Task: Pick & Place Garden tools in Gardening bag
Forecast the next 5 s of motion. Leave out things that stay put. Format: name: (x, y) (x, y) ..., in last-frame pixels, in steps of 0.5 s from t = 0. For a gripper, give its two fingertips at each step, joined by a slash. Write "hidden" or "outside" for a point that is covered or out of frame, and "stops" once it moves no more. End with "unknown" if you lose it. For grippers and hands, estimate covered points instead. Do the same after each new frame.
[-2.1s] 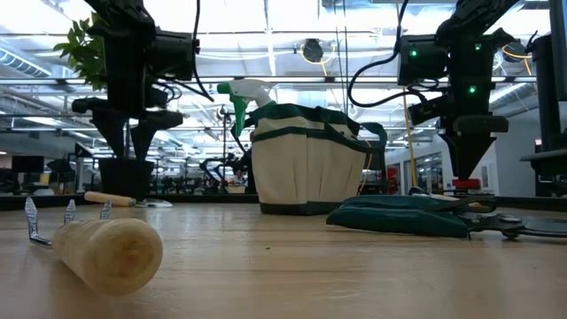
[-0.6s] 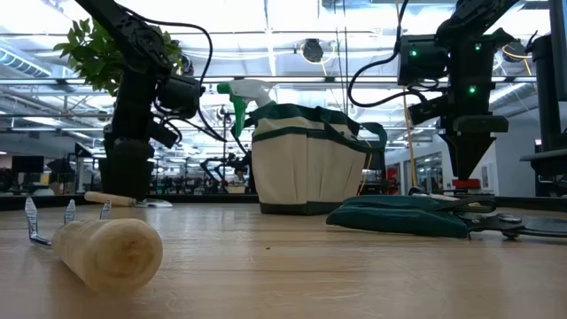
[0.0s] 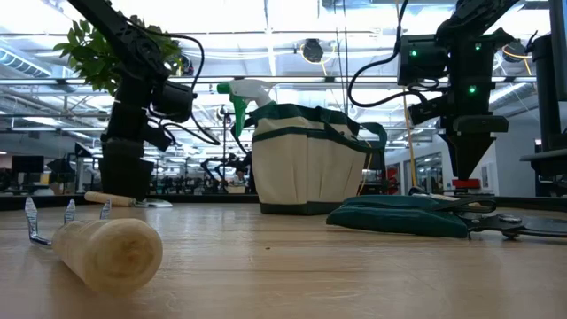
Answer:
wooden-handled trowel: (128, 200) (128, 200) (127, 201) (124, 199) (126, 173) (131, 140) (147, 113) (182, 68) (208, 14) hidden hidden
robot's left gripper: (111, 181)/(112, 187) (110, 185)/(110, 191) (100, 199)/(95, 207) (95, 205)/(94, 207) (98, 178)/(98, 179) (101, 151)/(103, 149) (123, 128)/(128, 123) (177, 79)/(182, 69) (215, 8)/outside outside outside
robot's right gripper: (464, 180)/(460, 176) (464, 180)/(460, 176) (464, 180)/(460, 176) (464, 180)/(460, 176) (464, 180)/(460, 176) (464, 180)/(460, 176) (462, 180)/(458, 176) (453, 179)/(448, 175) (373, 151)/(370, 146) (347, 129)/(347, 124) (331, 105)/(332, 100)

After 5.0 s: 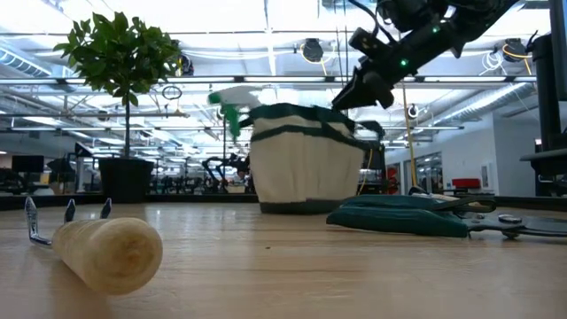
wooden-handled trowel: hidden hidden hidden hidden hidden (303, 2) (310, 2) (322, 3) (327, 8) (331, 12) (332, 26)
robot's right gripper: (332, 107)/(333, 102) (325, 93)/(327, 89) (319, 83)/(320, 77) (308, 34)/(309, 26) outside outside outside outside outside (312, 6)/(311, 2) (311, 28)/(311, 24)

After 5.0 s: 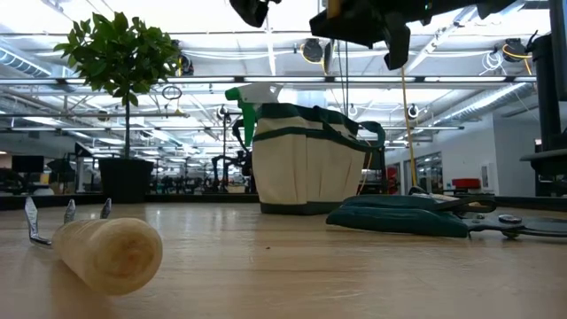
wooden-handled trowel: (332, 27) (330, 38) (328, 55) (321, 63) (310, 83) (306, 94) (307, 95) (305, 107) (303, 120) (301, 128) (299, 135)
robot's left gripper: outside outside (246, 24)/outside (203, 47)/(217, 28) (197, 43)/(211, 26) (198, 43)/(212, 25) (202, 40)/(216, 22) (207, 36)/(220, 17) stops
robot's right gripper: (312, 30)/(311, 25) (311, 47)/(310, 43) (314, 74)/(315, 72) (304, 48)/(306, 51) (289, 89)/(291, 91) (291, 97)/(293, 99) (291, 98)/(294, 100) (290, 97)/(294, 101) (289, 87)/(292, 90) (286, 99)/(289, 102) (281, 112)/(287, 116)

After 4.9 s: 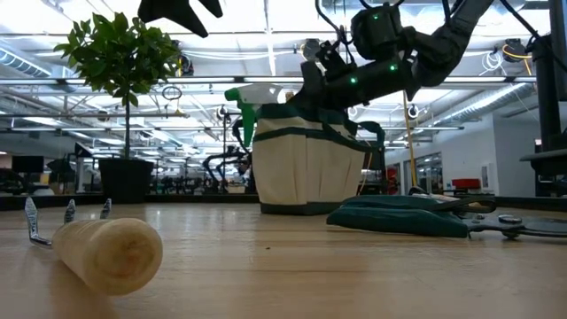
robot's left gripper: (206, 36)/(219, 16) (207, 56)/(220, 36) (225, 85)/(237, 62) (232, 80)/(242, 57) (232, 79)/(241, 56) (231, 80)/(241, 56) (238, 68)/(246, 40) outside (211, 5)/outside (191, 0)/outside (191, 2)/outside
robot's right gripper: (280, 109)/(286, 113) (288, 84)/(295, 87) (355, 98)/(356, 98) (415, 122)/(419, 126) (471, 140)/(464, 143) (473, 150)/(451, 148) (469, 155)/(442, 151) (485, 177)/(455, 172) (475, 179)/(446, 173) (481, 189)/(450, 184) (463, 201)/(435, 194)

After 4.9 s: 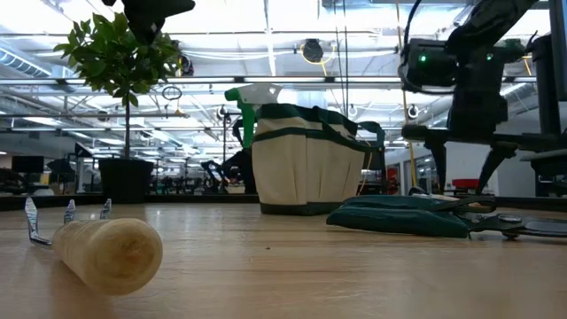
wooden-handled garden fork: (457, 203) (458, 203) (462, 198) (455, 142) (407, 33) (315, 22) (307, 87) (312, 105) hidden hidden hidden
robot's right gripper: (472, 197)/(442, 191) (479, 219)/(449, 214) (469, 218)/(461, 216) (427, 131)/(420, 133) outside outside (290, 60)/(290, 62) (299, 90)/(299, 91) (298, 121)/(298, 122) (300, 117)/(301, 118) (327, 57)/(325, 63)

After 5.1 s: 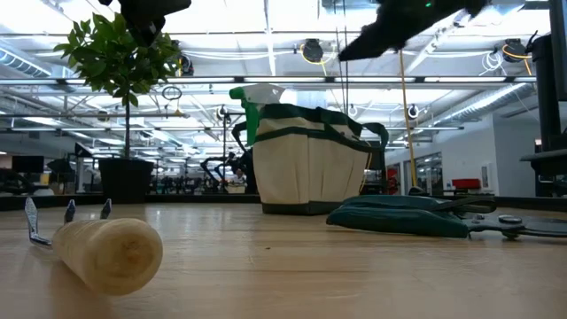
wooden-handled trowel: hidden hidden hidden hidden hidden hidden hidden hidden (509, 139) (457, 113) (391, 81)
robot's right gripper: (343, 50)/(338, 57) (475, 83)/(452, 94) outside outside outside outside outside outside (519, 190)/(531, 196) (375, 17)/(376, 27) (359, 15)/(360, 22)

